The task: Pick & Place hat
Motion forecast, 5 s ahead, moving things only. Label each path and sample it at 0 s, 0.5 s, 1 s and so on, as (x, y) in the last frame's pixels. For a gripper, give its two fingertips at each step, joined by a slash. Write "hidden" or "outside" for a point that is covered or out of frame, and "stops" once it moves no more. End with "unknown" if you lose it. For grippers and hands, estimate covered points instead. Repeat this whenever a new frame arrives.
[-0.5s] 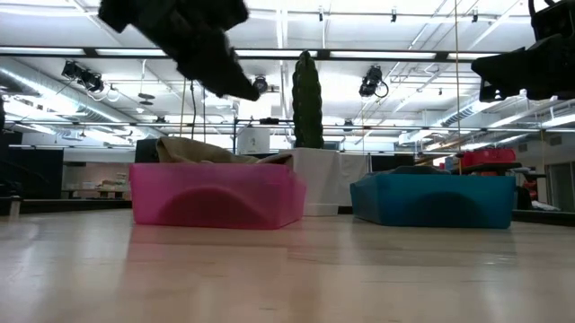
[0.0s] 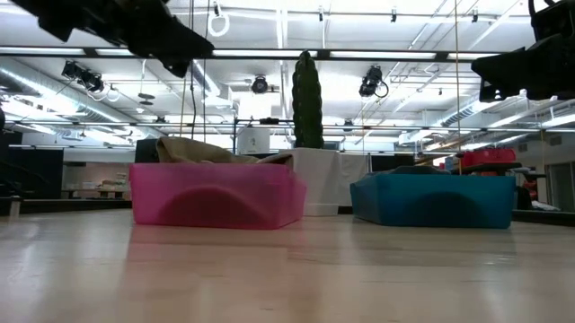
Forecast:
robot's left gripper: (215, 49)/(214, 48) (174, 39)/(172, 38) (135, 6)/(133, 4) (127, 3)/(125, 1) (133, 28)/(131, 26) (137, 75)/(135, 74) (138, 72)/(136, 71) (138, 69)/(136, 68) (138, 69)/(136, 68) (121, 65)/(118, 63) (113, 62)/(110, 60)

